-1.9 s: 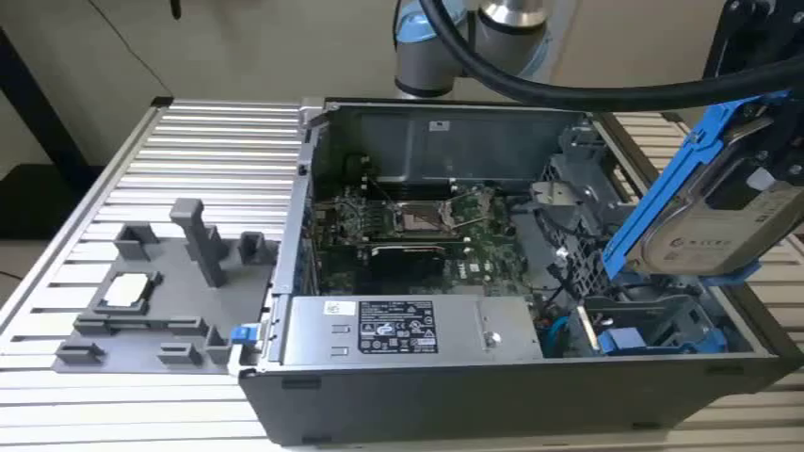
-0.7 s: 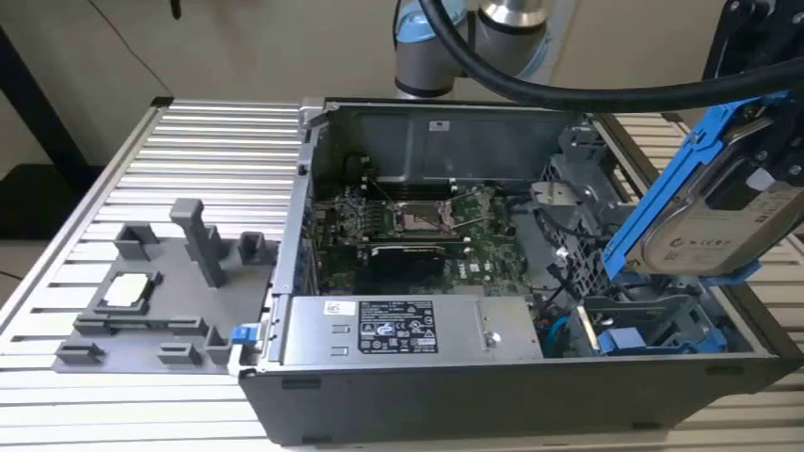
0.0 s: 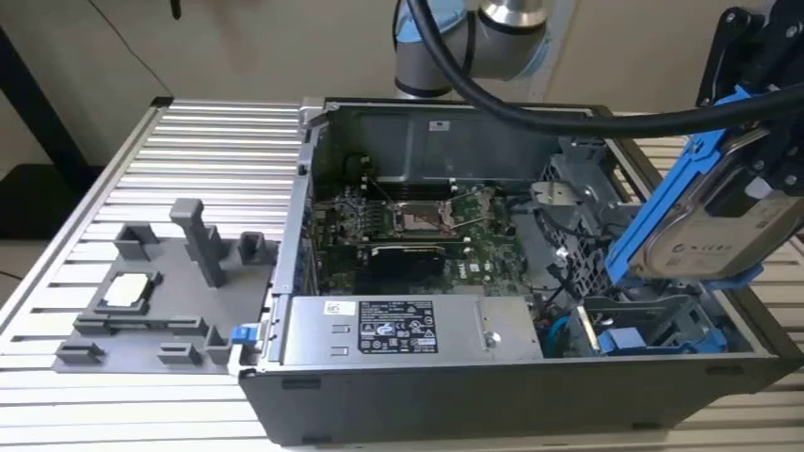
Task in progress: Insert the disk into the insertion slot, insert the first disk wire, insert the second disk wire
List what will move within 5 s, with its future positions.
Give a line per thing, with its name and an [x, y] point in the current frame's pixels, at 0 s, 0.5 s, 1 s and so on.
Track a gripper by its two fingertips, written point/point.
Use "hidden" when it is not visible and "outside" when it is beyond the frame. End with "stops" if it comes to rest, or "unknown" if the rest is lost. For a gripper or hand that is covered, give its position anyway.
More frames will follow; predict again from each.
hard disk in blue caddy: [729, 198] [723, 206] [718, 213] [714, 220] [710, 225] [707, 231] [704, 236] [700, 241] [697, 246] [694, 250] [691, 254]
gripper: [701, 186]/[722, 209] [695, 195]/[715, 218] [689, 201]/[709, 224] [686, 205]/[704, 228] [681, 209]/[699, 232] [677, 215]/[694, 238] [676, 221]/[693, 244] [676, 225]/[693, 248] [675, 230]/[691, 253] [671, 234]/[687, 257] [669, 236]/[685, 259]

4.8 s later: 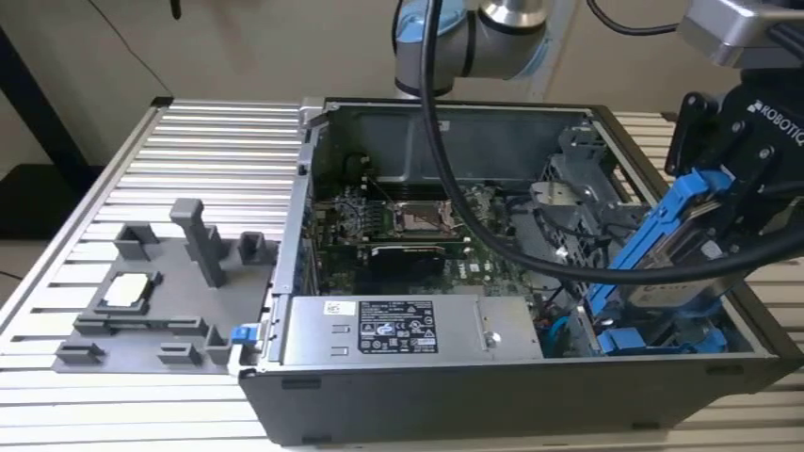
hard disk in blue caddy: [692, 252] [689, 256] [687, 260] [685, 265] [682, 269] [678, 275] [674, 282] [670, 288] [667, 292] [665, 295] [664, 298]
gripper: [669, 235]/[685, 258] [668, 238]/[684, 261] [666, 242]/[682, 265] [664, 246]/[680, 269] [661, 251]/[677, 273] [657, 257]/[672, 280] [652, 264]/[666, 286] [647, 270]/[661, 293] [642, 277]/[655, 299] stops

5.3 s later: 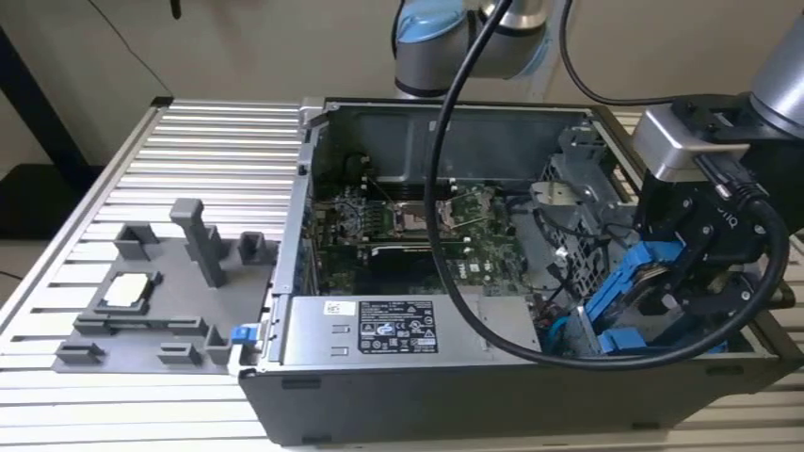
hard disk in blue caddy: [661, 303] [637, 330] [627, 342] stops
gripper: [638, 280]/[652, 304] [637, 277]/[655, 307] [642, 270]/[660, 301] [650, 260]/[670, 291] [654, 258]/[674, 288] [663, 251]/[682, 282] [669, 246]/[689, 276] [676, 243]/[696, 274] [681, 240]/[702, 269] [674, 232]/[695, 261] [672, 230]/[694, 257]

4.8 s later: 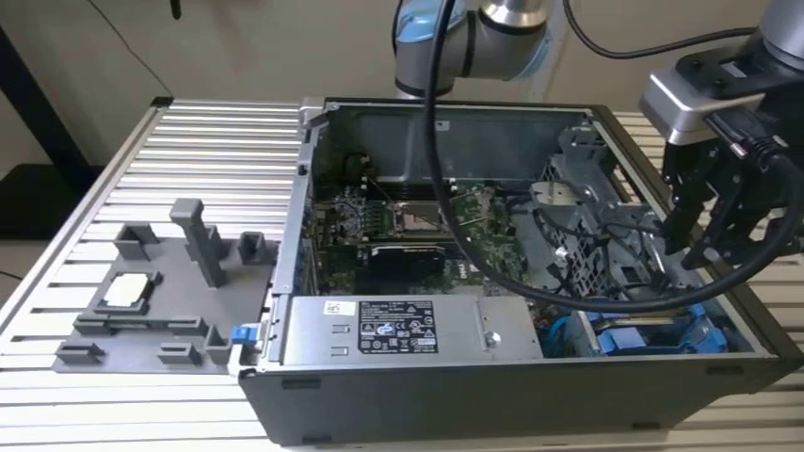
gripper: [673, 231]/[694, 259] [671, 227]/[693, 255] [668, 225]/[691, 252] [668, 225]/[690, 252] [668, 226]/[689, 251] [675, 234]/[681, 242] stops

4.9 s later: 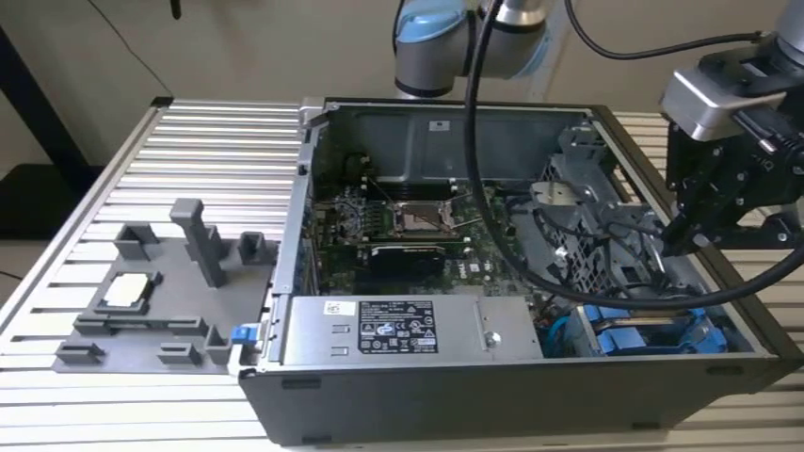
gripper: [674, 237]/[681, 245] [675, 239]/[682, 247] [676, 239]/[683, 247] [677, 241]/[684, 250] [679, 246]/[685, 254] [680, 249]/[686, 258] [680, 257]/[686, 265] [678, 265]/[684, 273] [675, 270]/[680, 279] [674, 275]/[679, 284] [674, 279]/[679, 288]

